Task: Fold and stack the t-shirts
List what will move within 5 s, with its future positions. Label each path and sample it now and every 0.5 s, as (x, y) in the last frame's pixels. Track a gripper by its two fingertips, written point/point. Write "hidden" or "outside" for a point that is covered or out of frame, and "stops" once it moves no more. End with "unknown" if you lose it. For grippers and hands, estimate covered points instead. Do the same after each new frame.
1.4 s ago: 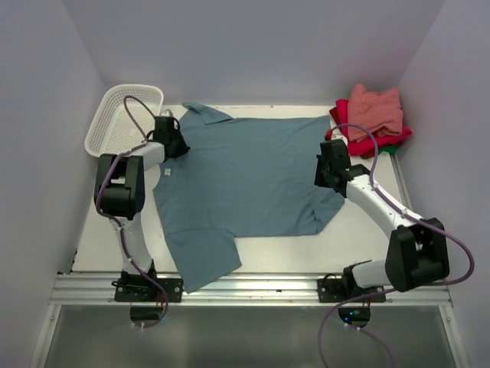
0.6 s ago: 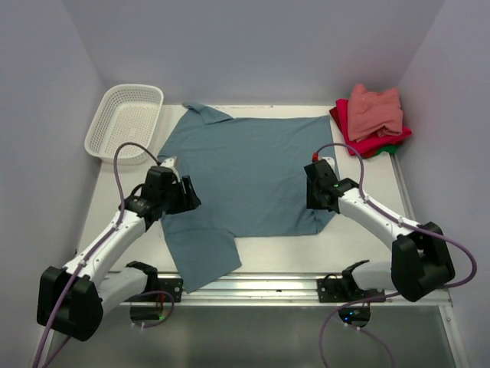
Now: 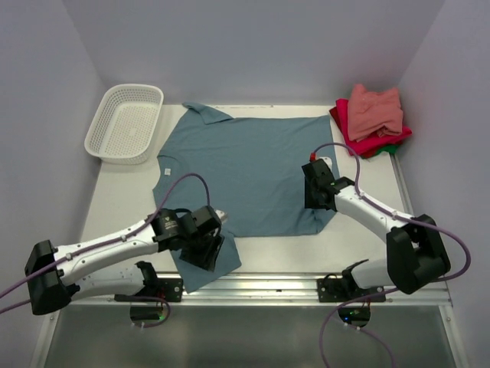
blue-gray t-shirt: (243, 184) (243, 184) (243, 184) (243, 184) (243, 184) (243, 183) (243, 183) (243, 182) (244, 175) (246, 167) (248, 163)
robot's left gripper: (199, 265)/(214, 271) (187, 284)/(201, 294) (195, 278)/(207, 287) (201, 282)/(201, 282) (206, 272)/(206, 272) (204, 271)/(204, 271) (204, 271)/(204, 271) (205, 267)/(205, 267) (193, 230)/(193, 230) (181, 190)/(181, 190) (185, 168)/(185, 168)
robot's right gripper: (310, 203)/(320, 203) (310, 200)/(319, 200) (311, 199)/(319, 199) (312, 199)/(319, 199) (321, 200)/(332, 201) (312, 207)/(321, 207) (313, 208)/(317, 208) (319, 206)/(320, 206) (344, 194)/(344, 194) (344, 188)/(344, 188) (340, 178)/(341, 178)

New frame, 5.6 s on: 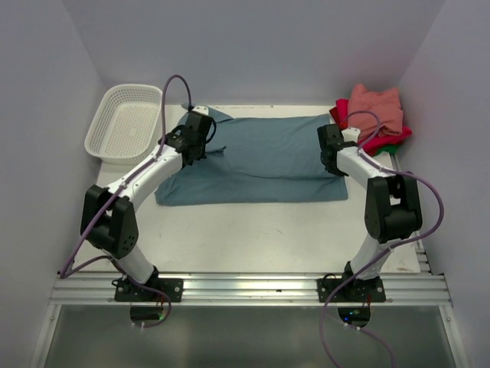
robot's left gripper: (192, 152)/(192, 152) (192, 155)/(192, 155) (187, 164)/(187, 164) (187, 184)/(187, 184) (188, 185)/(188, 185) (193, 198)/(193, 198) (194, 201)/(194, 201) (185, 185)/(185, 185) (190, 173)/(190, 173) (188, 170)/(188, 170) (180, 189)/(180, 189)
robot's right gripper: (343, 173)/(343, 173) (340, 169)/(341, 169) (346, 173)/(346, 173) (351, 180)/(351, 180) (346, 188)/(346, 188) (346, 185)/(346, 185) (345, 185)/(345, 185) (345, 182)/(345, 182) (346, 180)/(347, 180) stops

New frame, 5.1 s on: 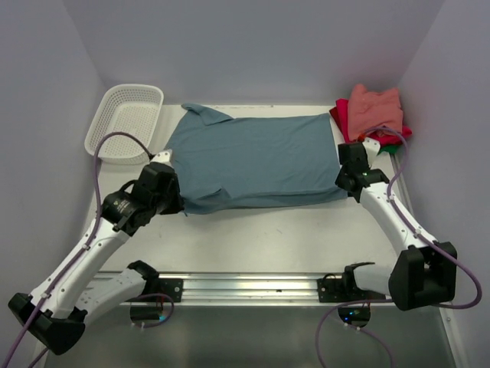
robot's left gripper: (182, 202)/(183, 202) (183, 227)/(183, 227) (188, 229)/(188, 229) (188, 214)/(188, 214) (182, 192)/(182, 192) (190, 173)/(190, 173) (193, 165)/(193, 165) (193, 163)/(193, 163) (192, 163)/(192, 163) (190, 161)/(192, 161) (173, 159)/(200, 157)
robot's right gripper: (348, 182)/(348, 182) (349, 185)/(349, 185) (349, 186)/(349, 186) (348, 186)/(348, 186) (342, 179)/(342, 179) (341, 179)/(341, 179) (343, 176)/(343, 177) (341, 175)/(341, 175) (343, 174)/(344, 174) (339, 171)/(347, 174) (328, 169)/(352, 179)

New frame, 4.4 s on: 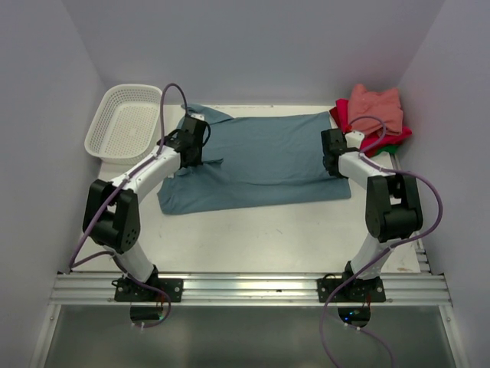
robot's left gripper: (191, 161)/(191, 161) (173, 155)/(200, 155) (199, 198)/(209, 196) (199, 198)/(208, 196) (197, 191)/(201, 190) (192, 168)/(210, 165) (189, 168)/(209, 168) (183, 160)/(202, 159) (171, 160)/(189, 158) (221, 151)/(238, 153) (222, 161)/(238, 162)
robot's right gripper: (343, 173)/(343, 173) (331, 167)/(354, 177) (326, 185)/(326, 185) (315, 196)/(315, 196) (306, 214)/(306, 214) (294, 180)/(298, 179) (301, 183)/(304, 183) (303, 184)/(305, 184) (309, 184)/(310, 184) stops

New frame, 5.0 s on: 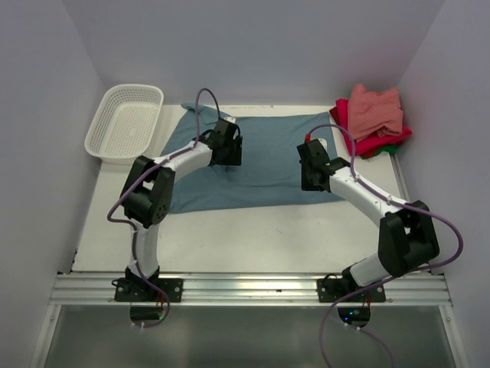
blue-gray t-shirt: (250, 161) (250, 161) (250, 161) (250, 161) (250, 161) (250, 161) (250, 161) (250, 162) (250, 165) (250, 192) (250, 212)
robot's left gripper: (222, 161)/(238, 162) (218, 162)/(233, 162) (224, 161)/(226, 161) (225, 159)/(225, 159) (226, 152)/(238, 152) (210, 153)/(234, 153) (192, 144)/(211, 141) (197, 135)/(204, 132) (201, 154)/(205, 152) (200, 183)/(205, 182) (192, 192)/(208, 189)
robot's right gripper: (310, 186)/(310, 186) (311, 187)/(311, 187) (312, 186)/(312, 186) (312, 186)/(312, 186) (311, 186)/(313, 186) (308, 180)/(334, 183) (302, 160)/(316, 163) (303, 149)/(303, 149) (300, 163)/(300, 163) (303, 198)/(303, 198) (298, 203)/(314, 202)

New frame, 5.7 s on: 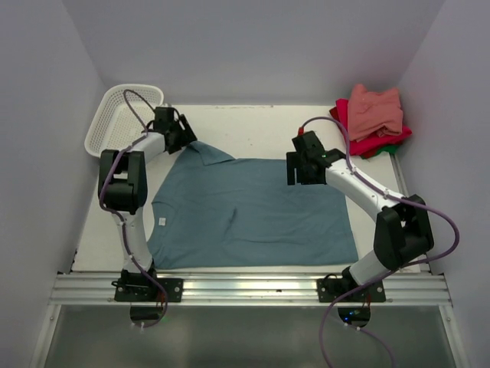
robot's left gripper: (181, 148)/(196, 139) (184, 145)/(193, 139) (190, 146)/(190, 146) (184, 138)/(184, 138) (189, 140)/(189, 140) (189, 141)/(189, 141) (188, 141)/(188, 141) (188, 141)/(188, 141) (188, 141)/(188, 141) (188, 143)/(188, 143) (182, 142)/(182, 142)
robot's right gripper: (294, 181)/(316, 180) (302, 180)/(309, 180) (315, 177)/(319, 178) (330, 169)/(344, 173) (312, 158)/(321, 161) (321, 151)/(334, 156) (330, 163)/(340, 168) (335, 158)/(345, 163) (334, 154)/(340, 157) (339, 160)/(339, 160) (347, 150)/(348, 150)

